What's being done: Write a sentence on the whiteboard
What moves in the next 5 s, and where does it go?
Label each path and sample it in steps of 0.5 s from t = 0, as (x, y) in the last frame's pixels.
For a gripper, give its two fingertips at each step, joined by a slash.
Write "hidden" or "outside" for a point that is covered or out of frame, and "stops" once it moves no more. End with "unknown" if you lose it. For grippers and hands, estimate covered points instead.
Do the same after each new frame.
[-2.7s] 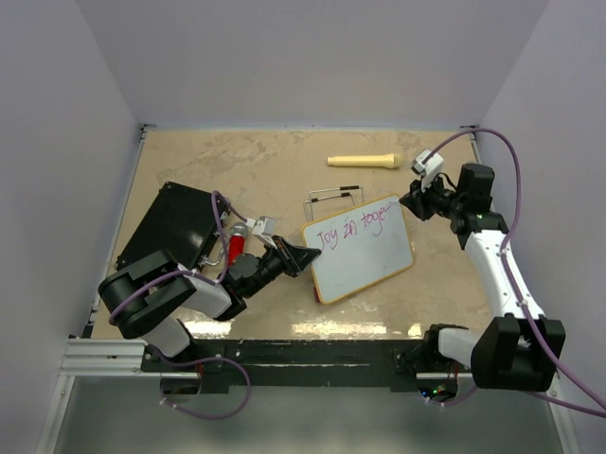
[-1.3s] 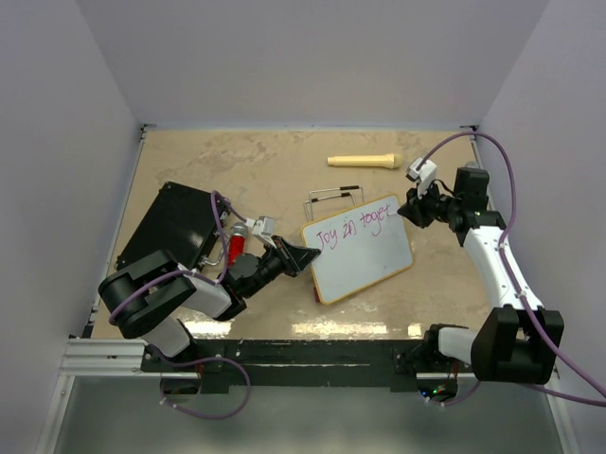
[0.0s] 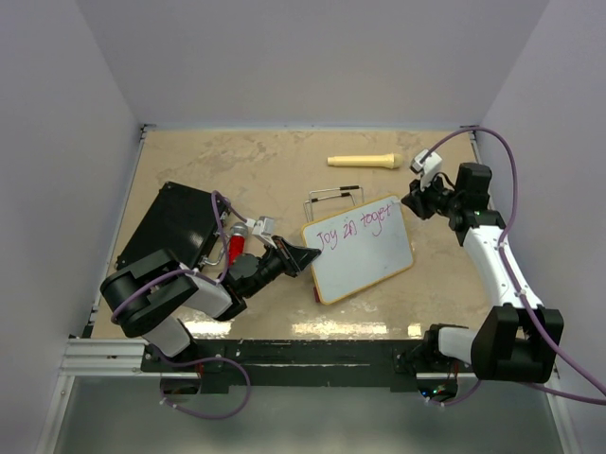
white marker with magenta ink: (403, 201) (404, 208) (404, 207) (405, 203) (406, 208) (399, 218) (389, 229) (379, 240) (376, 243) (372, 241) (359, 247)
robot's right gripper: (404, 199)/(406, 197) (403, 208)/(405, 206) (403, 206)/(405, 204) (406, 200)/(408, 198) (406, 207)/(408, 205) (402, 209)/(404, 207) (382, 234)/(383, 231) (378, 241)/(378, 238) (378, 242)/(378, 238) (379, 239)/(379, 235) (357, 247)/(357, 244)

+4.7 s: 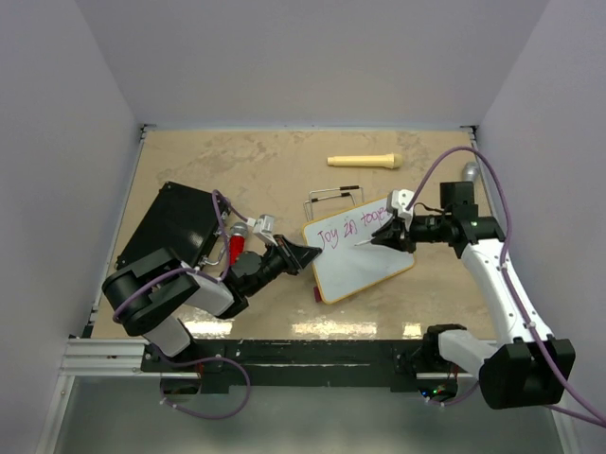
white marker with magenta ink: (370, 240) (353, 250) (343, 255) (342, 255) (342, 256) (343, 256) (343, 256) stops
robot's right gripper: (372, 239)/(372, 236) (351, 251)/(351, 248) (341, 253)/(341, 250) (341, 254)/(341, 250) (342, 253)/(342, 250) (342, 255)/(342, 252) (342, 255)/(342, 252) (342, 254)/(342, 251) (344, 250)/(344, 247) (342, 248)/(343, 244) (339, 250)/(339, 247)

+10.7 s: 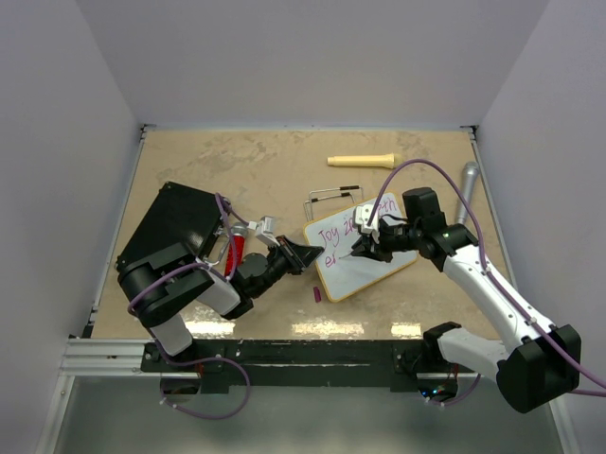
robot's right gripper: (353, 251)/(353, 248) (353, 251)/(353, 248) (351, 246)/(351, 243) (347, 245)/(348, 242) (348, 253)/(349, 249) (347, 251)/(348, 248) (349, 240)/(350, 238) (353, 248)/(353, 245) (357, 237)/(358, 234) (358, 241)/(358, 238) (359, 243)/(360, 240)

